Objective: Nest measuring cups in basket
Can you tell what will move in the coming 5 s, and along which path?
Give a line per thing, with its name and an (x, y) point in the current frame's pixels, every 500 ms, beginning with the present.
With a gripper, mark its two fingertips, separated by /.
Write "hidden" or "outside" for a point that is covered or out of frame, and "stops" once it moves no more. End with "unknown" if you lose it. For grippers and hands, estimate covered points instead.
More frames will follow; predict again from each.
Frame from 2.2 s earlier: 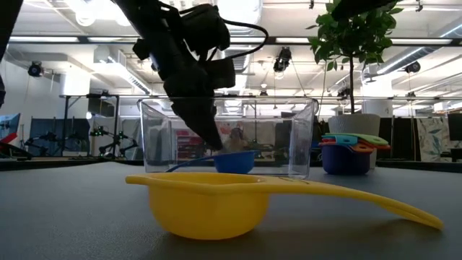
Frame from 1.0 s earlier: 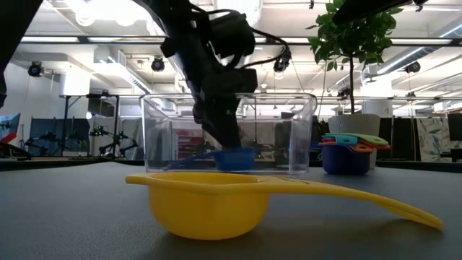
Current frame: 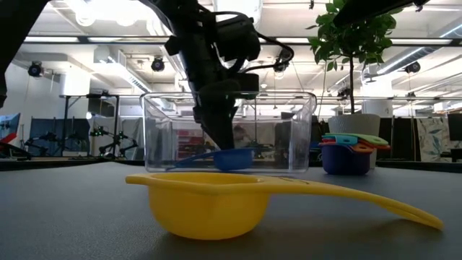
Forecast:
blue measuring cup: (226, 158) (232, 136) (247, 53) (234, 21) (218, 10) (237, 12) (259, 18) (266, 22) stops
robot's left gripper: (226, 164)/(226, 163) (241, 124)/(241, 124) (253, 42)/(253, 42) outside (213, 4)/(213, 4) (232, 3)/(232, 3) (259, 7)/(259, 7) (262, 6)/(262, 6) stops
robot's right gripper: (336, 28)/(336, 28) (337, 30)/(337, 30) (337, 15)/(337, 15) (309, 32)/(310, 34) (266, 45)/(270, 49) (255, 23)/(261, 31) (250, 26)/(257, 35) (253, 40)/(260, 47) (258, 52)/(266, 58) (258, 43)/(264, 47) (261, 44)/(261, 44)

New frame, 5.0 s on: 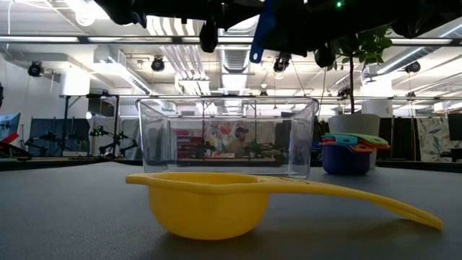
blue measuring cup: (268, 22) (304, 45) (338, 64) (357, 90) (356, 102) (351, 110) (350, 121) (350, 130) (350, 130) (349, 133) (347, 138)
robot's left gripper: (263, 6)/(263, 6) (249, 16)/(252, 7) (244, 24)/(248, 12) (244, 26)/(248, 14) (247, 34)/(252, 23) (248, 35)/(252, 24) (247, 37)/(252, 26) (246, 42)/(251, 32) (246, 43)/(250, 33) (246, 43)/(251, 33) (242, 44)/(246, 35)
robot's right gripper: (261, 44)/(261, 44) (293, 59)/(293, 59) (343, 72)/(343, 72) (361, 91)/(361, 91) (360, 99)/(360, 100) (358, 106)/(358, 107) (354, 106)/(355, 113) (375, 109)/(382, 128) (349, 90)/(350, 95) (351, 110)/(351, 110) (342, 74)/(342, 74)

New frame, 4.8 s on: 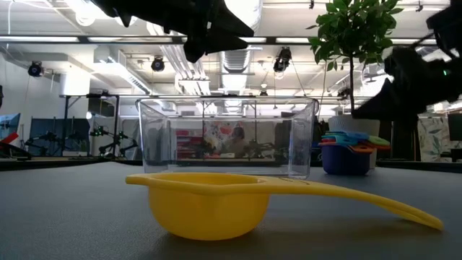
yellow measuring cup: (238, 202) (238, 202) (238, 202) (238, 202) (238, 201) (238, 201) (237, 200) (237, 201) (228, 198) (220, 195) (240, 177)
robot's left gripper: (246, 44)/(251, 34) (227, 49)/(230, 40) (200, 45)/(202, 35) (201, 46)/(201, 33) (208, 59)/(208, 46) stops
robot's right gripper: (352, 111)/(352, 111) (335, 37)/(335, 38) (332, 28)/(332, 28) (337, 54)/(326, 69) (311, 136)/(291, 138) (311, 164)/(292, 159) (330, 199)/(308, 184) (320, 194)/(301, 182) (314, 196)/(297, 185) (311, 197)/(298, 189) (322, 192)/(310, 185)

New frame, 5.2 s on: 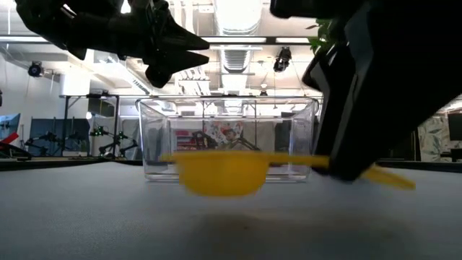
yellow measuring cup: (248, 170) (313, 135) (363, 98) (359, 68) (359, 92) (359, 116) (359, 132) (357, 136) stops
robot's right gripper: (329, 173)/(317, 170) (416, 116)/(400, 119) (410, 95)/(411, 95) (381, 72)/(391, 74) (370, 106)/(380, 110) (369, 119)/(381, 122) (360, 115)/(378, 120) (358, 105)/(377, 107) (395, 132)/(395, 132) (358, 120)/(359, 120) (385, 111)/(386, 111)

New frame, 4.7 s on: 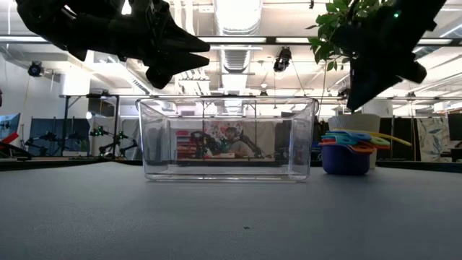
robot's right gripper: (349, 107)/(349, 107) (400, 122)/(400, 122) (398, 138)/(398, 138) (372, 136)/(372, 136) (360, 125)/(362, 126) (341, 113)/(359, 119) (326, 104)/(361, 117) (334, 106)/(371, 117) (336, 107)/(376, 113) (324, 125)/(363, 124) (334, 136)/(375, 134)

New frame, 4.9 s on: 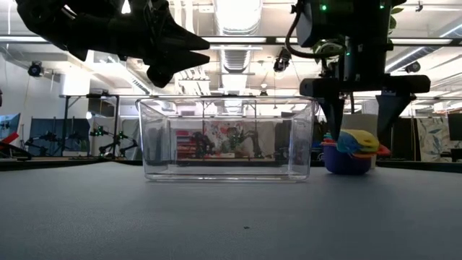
blue measuring cup: (346, 142) (349, 139) (350, 140) (346, 140) (339, 141) (336, 133) (335, 121) (309, 71) (261, 56) (222, 49) (212, 79)
yellow measuring cup: (356, 139) (357, 136) (357, 137) (354, 137) (345, 138) (342, 131) (342, 118) (314, 69) (265, 54) (226, 46) (216, 77)
stack of colorful measuring cups with purple base: (349, 155) (351, 155) (349, 154) (345, 154) (338, 153) (335, 145) (335, 132) (306, 82) (258, 69) (219, 64) (211, 94)
robot's left gripper: (209, 58)/(209, 47) (209, 58)/(209, 46) (209, 57)/(209, 45) (209, 57)/(209, 45) (209, 57)/(209, 45) (209, 57)/(209, 46) (209, 58)/(208, 47) (209, 58)/(208, 47) (185, 40)/(183, 30) (165, 30)/(163, 19) (165, 31)/(163, 19)
robot's right gripper: (335, 137)/(376, 134) (334, 138)/(375, 136) (332, 150)/(371, 148) (338, 150)/(365, 149) (347, 150)/(359, 149) (352, 152)/(362, 150) (353, 131)/(363, 131) (328, 84)/(337, 88) (287, 70)/(293, 73) (249, 66)/(253, 69) (247, 95)/(249, 96)

